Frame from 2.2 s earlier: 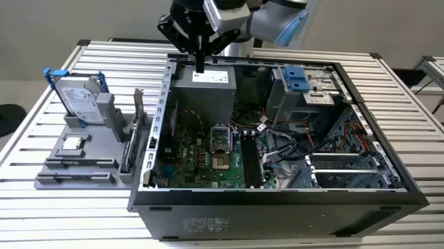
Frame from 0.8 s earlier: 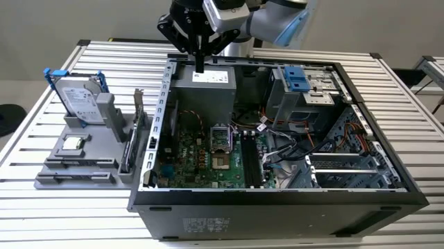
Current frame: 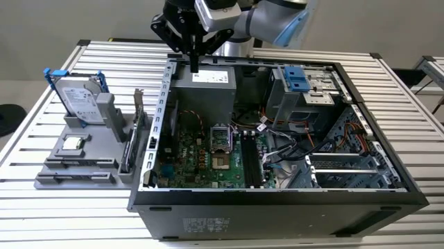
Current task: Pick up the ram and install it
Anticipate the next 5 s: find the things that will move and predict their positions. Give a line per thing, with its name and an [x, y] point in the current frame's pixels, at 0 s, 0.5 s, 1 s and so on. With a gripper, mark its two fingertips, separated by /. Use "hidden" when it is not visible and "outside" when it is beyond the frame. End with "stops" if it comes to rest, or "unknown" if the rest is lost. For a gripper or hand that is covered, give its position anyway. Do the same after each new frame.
gripper: [196, 70]/[196, 70] [192, 70]/[192, 70] [188, 70]/[188, 70] [185, 70]/[185, 70] [182, 69]/[182, 69] [178, 69]/[178, 69] [173, 69]/[173, 69] [167, 69]/[167, 69] [160, 69]/[160, 69] [154, 69]/[154, 69] [150, 69]/[150, 69]

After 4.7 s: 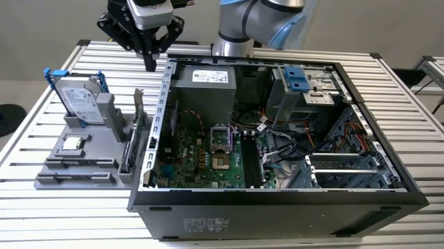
gripper: [152, 69]/[152, 69] [149, 68]/[149, 68] [146, 68]/[146, 68] [144, 68]/[144, 68] [143, 68]/[143, 68] [141, 68]/[141, 68] [138, 68]/[138, 68] [134, 68]/[134, 68] [131, 68]/[131, 68] [129, 68]/[129, 68] [126, 68]/[126, 68]

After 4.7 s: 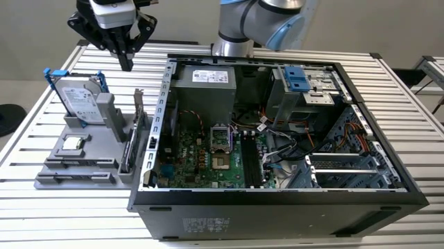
gripper: [128, 68]/[128, 68] [125, 68]/[125, 68] [122, 68]/[122, 68] [119, 68]/[119, 68] [116, 68]/[116, 68] [115, 68]/[115, 68] [115, 68]/[115, 68] [115, 68]/[115, 68] [137, 63]/[88, 61] stops

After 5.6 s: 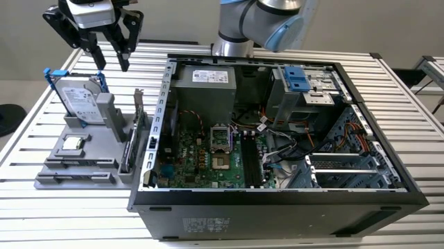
gripper: [137, 63]/[88, 61] [133, 63]/[83, 60] [125, 63]/[75, 60] [118, 63]/[68, 61] [112, 65]/[62, 62] [107, 69]/[55, 66] [100, 72]/[47, 69] [91, 73]/[38, 71] [85, 75]/[31, 73] [80, 78]/[25, 76] [75, 79]/[19, 77]

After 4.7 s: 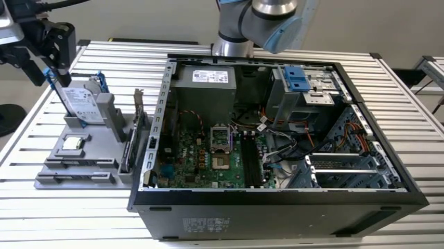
gripper: [78, 78]/[23, 76] [73, 79]/[17, 78] [72, 79]/[16, 78] [72, 79]/[16, 78] [72, 79]/[15, 78] [72, 79]/[16, 78] [71, 80]/[17, 77] stops

